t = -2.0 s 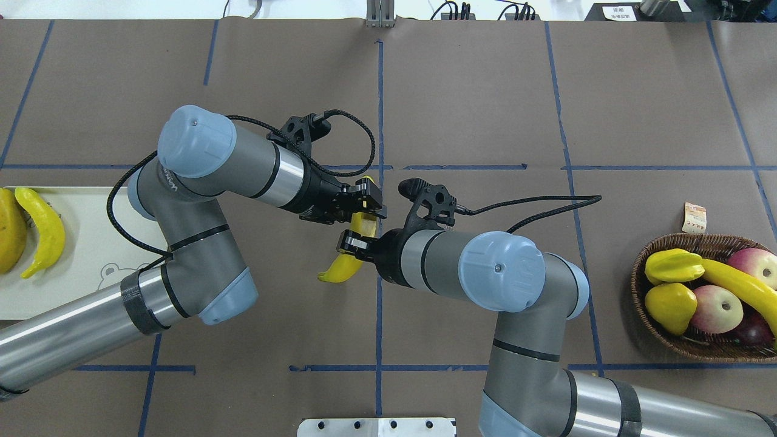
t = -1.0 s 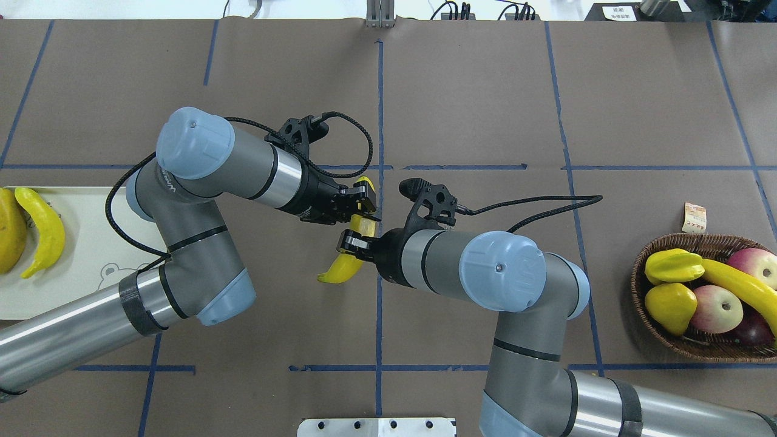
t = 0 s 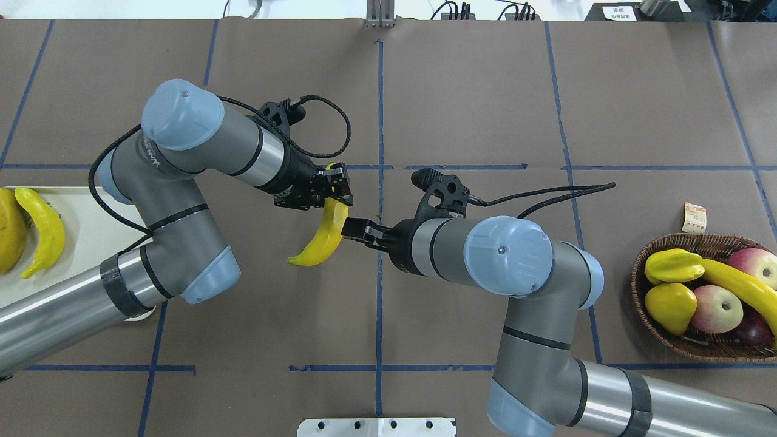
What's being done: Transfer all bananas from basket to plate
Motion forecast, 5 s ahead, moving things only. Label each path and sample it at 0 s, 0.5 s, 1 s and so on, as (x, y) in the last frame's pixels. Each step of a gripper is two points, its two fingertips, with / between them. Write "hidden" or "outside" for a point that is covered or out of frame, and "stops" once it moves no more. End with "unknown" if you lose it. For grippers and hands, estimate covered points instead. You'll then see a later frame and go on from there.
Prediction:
yellow banana: (325, 226) (279, 215) (183, 212) (102, 216) (78, 232) (80, 233) (87, 229) stops
robot's left gripper: (338, 208)/(352, 203) (292, 193)/(307, 189) (199, 191)/(216, 187) (99, 188)/(116, 180) (74, 208)/(88, 198) (66, 217)/(86, 202) (51, 212)/(92, 189) (73, 196)/(113, 173) (87, 188)/(126, 166) stops
robot's right gripper: (348, 233)/(392, 250) (395, 234)/(445, 253) (445, 233)/(498, 249) (474, 223)/(527, 239) (476, 221)/(530, 237) (478, 220)/(532, 236) (515, 226)/(571, 238) (620, 265)/(680, 266) (682, 284)/(737, 275) (736, 285)/outside (757, 300)/outside

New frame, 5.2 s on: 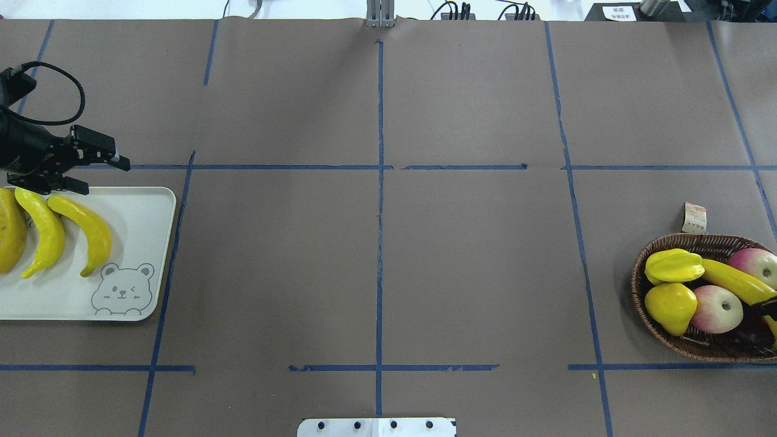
yellow banana: (748, 290) (748, 290) (742, 270) (735, 247) (725, 224) (653, 203) (554, 193) (470, 198) (415, 212) (390, 222) (387, 226)
robot's left gripper: (89, 189)/(128, 168) (89, 190)/(128, 169) (91, 191)/(131, 170) (94, 193)/(133, 172) (109, 194)/(148, 174) (150, 192)/(189, 174) (222, 200)/(262, 183) (267, 194)/(307, 175) (314, 184)/(355, 159) (357, 201)/(395, 175) (373, 209)/(405, 187)
robot's right gripper: (759, 309)/outside (756, 327)/outside (761, 325)/(776, 314) (772, 298)/outside (721, 251)/(738, 247) (643, 224)/(660, 223) (538, 214)/(556, 215) (455, 219)/(473, 221) (396, 237)/(413, 240) (371, 246)/(388, 249) (368, 247)/(386, 251)

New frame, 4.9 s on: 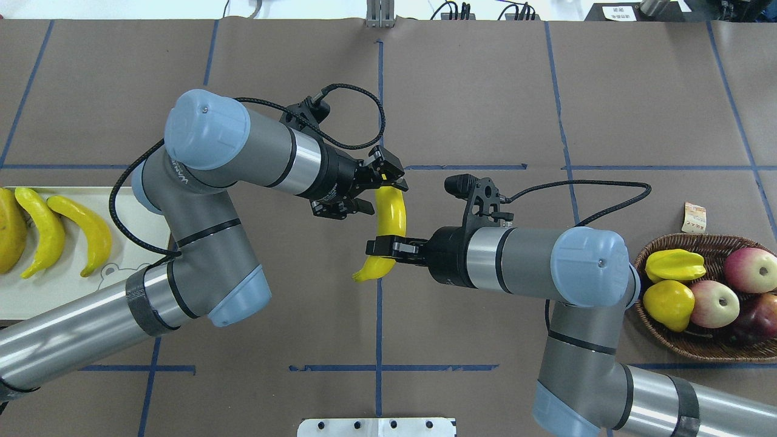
yellow banana: (387, 226) (386, 226) (384, 227) (363, 229) (317, 229) (240, 222) (170, 215) (134, 216) (114, 222) stops
robot's left gripper: (372, 209)/(405, 186) (386, 205)/(402, 193) (383, 204)/(398, 192) (364, 205)/(380, 194) (321, 208)/(338, 200) (245, 198)/(265, 192) (171, 189)/(191, 182) (116, 187)/(133, 176) (96, 202)/(109, 187) (91, 210)/(105, 191) (69, 210)/(104, 177)
robot's right gripper: (369, 247)/(386, 251) (367, 246)/(386, 250) (364, 236)/(402, 245) (384, 222)/(424, 233) (438, 190)/(479, 207) (486, 192)/(534, 205) (560, 202)/(615, 202) (627, 208)/(683, 200) (636, 206)/(691, 198) (636, 206)/(692, 198) (643, 207)/(699, 200)

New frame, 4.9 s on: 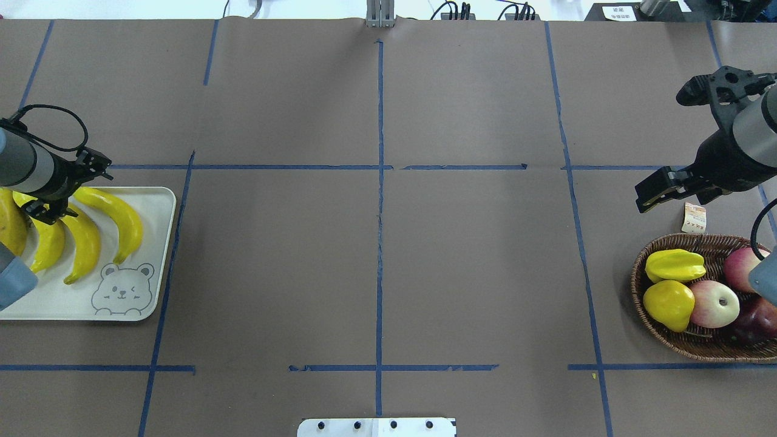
robot's left gripper: (73, 213)/(106, 179) (16, 176)/(61, 152) outside outside outside outside outside outside outside stops
robot's right gripper: (641, 207)/(697, 199) (681, 203)/(738, 194) (769, 197)/outside outside outside outside outside outside outside stops

